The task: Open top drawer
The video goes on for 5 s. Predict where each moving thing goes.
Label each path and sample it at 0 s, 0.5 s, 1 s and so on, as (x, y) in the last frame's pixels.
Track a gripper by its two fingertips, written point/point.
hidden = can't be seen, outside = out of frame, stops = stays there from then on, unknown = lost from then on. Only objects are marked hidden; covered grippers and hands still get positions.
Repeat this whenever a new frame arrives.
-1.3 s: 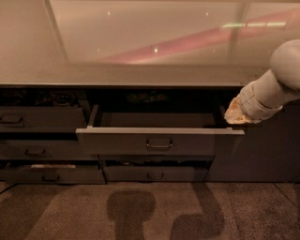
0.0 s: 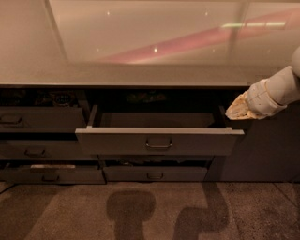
gray drawer with metal handle: (159, 124) (159, 124) (159, 124) (159, 124) (159, 124) (160, 127) (160, 127) (160, 128) (160, 132) (161, 146) (161, 161)
green chip bag: (147, 94) (147, 94) (147, 94) (147, 94) (147, 94) (147, 97) (147, 97) (146, 98) (146, 102) (145, 114) (145, 128)
robot gripper: (226, 113)/(229, 118) (227, 112)/(230, 116) (212, 116)/(215, 120) (199, 120)/(202, 124) (202, 121)/(205, 125) (202, 128)/(206, 132) (202, 129)/(206, 133) (206, 132)/(210, 135) (205, 128)/(211, 139) (206, 121)/(225, 163) (212, 128)/(238, 189)

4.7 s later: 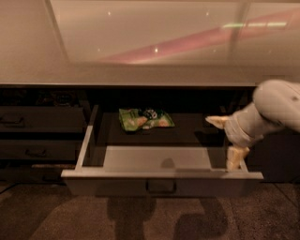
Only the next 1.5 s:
gray drawer with metal handle: (161, 151) (161, 165) (162, 170) (162, 172)
green chip bag: (145, 119) (145, 131) (145, 136) (145, 137)
robot gripper: (206, 119)/(230, 171) (212, 129)/(236, 187) (212, 141)/(234, 194) (213, 152)/(234, 204)

